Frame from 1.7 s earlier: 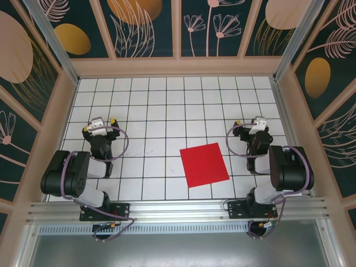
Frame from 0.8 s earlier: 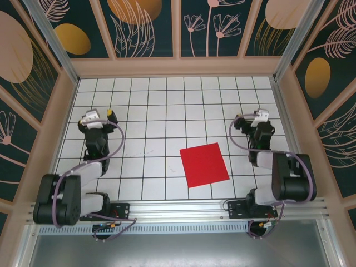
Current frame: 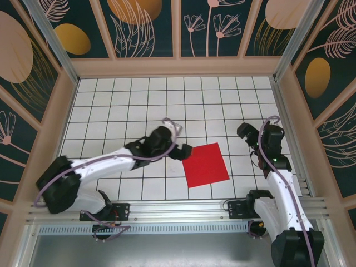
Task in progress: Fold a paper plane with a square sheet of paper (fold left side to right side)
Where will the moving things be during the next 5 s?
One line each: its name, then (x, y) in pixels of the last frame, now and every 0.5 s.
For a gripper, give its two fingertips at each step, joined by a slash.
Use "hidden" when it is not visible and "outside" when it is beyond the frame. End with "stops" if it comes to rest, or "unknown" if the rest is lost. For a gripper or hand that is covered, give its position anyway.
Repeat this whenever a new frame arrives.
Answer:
red square paper sheet: (205, 165) (203, 163) (202, 162) (191, 148) (191, 146) (191, 146) (191, 146) (189, 144) (195, 139) (202, 127) (196, 119)
robot's left gripper: (173, 140)/(189, 147) (197, 159)/(212, 169) (192, 157)/(208, 167) (182, 143)/(196, 153) (179, 145)/(193, 153) (179, 159)/(192, 164) (178, 160)/(192, 164) (179, 159)/(193, 163) (167, 145)/(182, 148) (166, 128)/(176, 130) (176, 118)/(181, 124)
robot's right gripper: (243, 127)/(257, 138) (243, 132)/(257, 144) (243, 132)/(257, 144) (240, 135)/(254, 146) (214, 137)/(231, 143) (195, 129)/(211, 133) (190, 133)/(206, 135) (189, 137)/(200, 138) (194, 136)/(198, 137) (203, 119)/(205, 118) (198, 114)/(199, 112)

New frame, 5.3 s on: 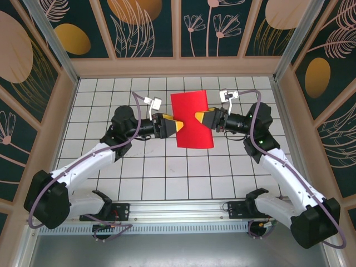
red square paper sheet: (192, 120) (190, 119) (188, 135) (186, 151) (187, 150) (194, 149) stops
robot's left gripper: (178, 120)/(182, 124) (181, 123)/(181, 123) (177, 144)/(178, 144) (172, 153)/(173, 152) (174, 149)/(179, 148) (186, 147)/(193, 145) (187, 148)/(194, 147) (188, 147)/(194, 146) (188, 147)/(194, 145) (185, 145)/(192, 144) (184, 144)/(193, 143)
robot's right gripper: (196, 114)/(196, 113) (198, 111)/(201, 110) (204, 121)/(219, 124) (198, 142)/(206, 145) (197, 146)/(204, 149) (197, 147)/(204, 149) (202, 141)/(209, 144) (199, 139)/(205, 143) (197, 143)/(199, 144) (202, 145)/(202, 145) (206, 147)/(206, 147)

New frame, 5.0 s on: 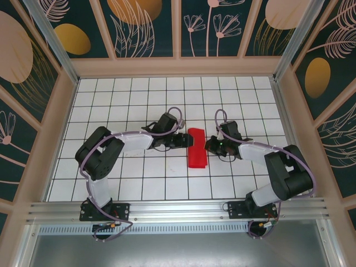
robot's left gripper: (184, 144)/(193, 143) (186, 146)/(193, 145) (186, 146)/(192, 146) (185, 146)/(191, 146) (185, 146)/(191, 146) (185, 146)/(191, 146) (185, 146)/(191, 146) (183, 138)/(191, 139) (192, 145)/(198, 145) (187, 148)/(193, 148) (180, 145)/(186, 145)

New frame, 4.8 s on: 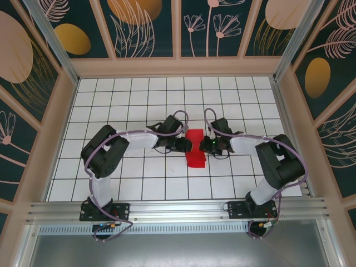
robot's left gripper: (184, 148)/(190, 148) (188, 140)/(193, 140) (191, 141)/(196, 141) (185, 137)/(191, 137) (177, 127)/(183, 127) (191, 137)/(196, 137) (190, 141)/(195, 141) (190, 141)/(195, 141) (190, 141)/(196, 141) (191, 143)/(197, 143) (192, 147)/(198, 148)
robot's right gripper: (201, 149)/(203, 149) (201, 149)/(203, 149) (201, 149)/(203, 149) (200, 148)/(202, 149) (200, 148)/(202, 149) (200, 148)/(202, 149) (200, 148)/(202, 148) (201, 130)/(203, 131) (195, 133)/(197, 134) stops

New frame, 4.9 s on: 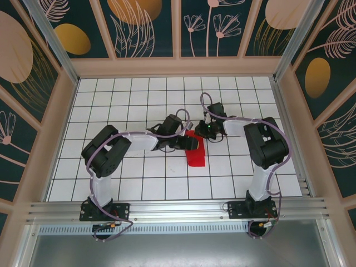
robot's left gripper: (192, 146)/(198, 146) (193, 152)/(198, 153) (193, 159)/(199, 161) (192, 166)/(197, 168) (189, 156)/(195, 157) (191, 156)/(196, 157) (191, 156)/(196, 157) (191, 154)/(197, 155) (191, 142)/(196, 142) (187, 138)/(193, 138) (182, 127)/(189, 126)
robot's right gripper: (196, 133)/(197, 134) (196, 134)/(197, 134) (196, 134)/(197, 134) (195, 134)/(197, 134) (195, 134)/(197, 134) (194, 132)/(197, 133) (201, 140)/(204, 141) (202, 161)/(204, 162) stops

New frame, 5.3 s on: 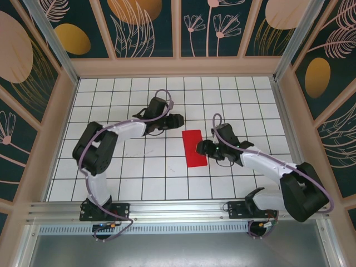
robot's left gripper: (175, 123)/(183, 122) (185, 146)/(191, 145) (184, 145)/(191, 144) (184, 145)/(191, 145) (184, 145)/(191, 144) (178, 142)/(187, 144) (193, 158)/(205, 165) (193, 156)/(207, 163) (193, 156)/(201, 160) (196, 156)/(200, 158) (197, 160)/(198, 160)
robot's right gripper: (198, 149)/(207, 152) (205, 145)/(216, 149) (203, 150)/(214, 154) (202, 151)/(210, 155) (197, 145)/(202, 148) (195, 141)/(200, 144) (195, 138)/(199, 141) (195, 138)/(200, 141) (195, 139)/(200, 142) (195, 139)/(200, 142) (195, 136)/(202, 141)

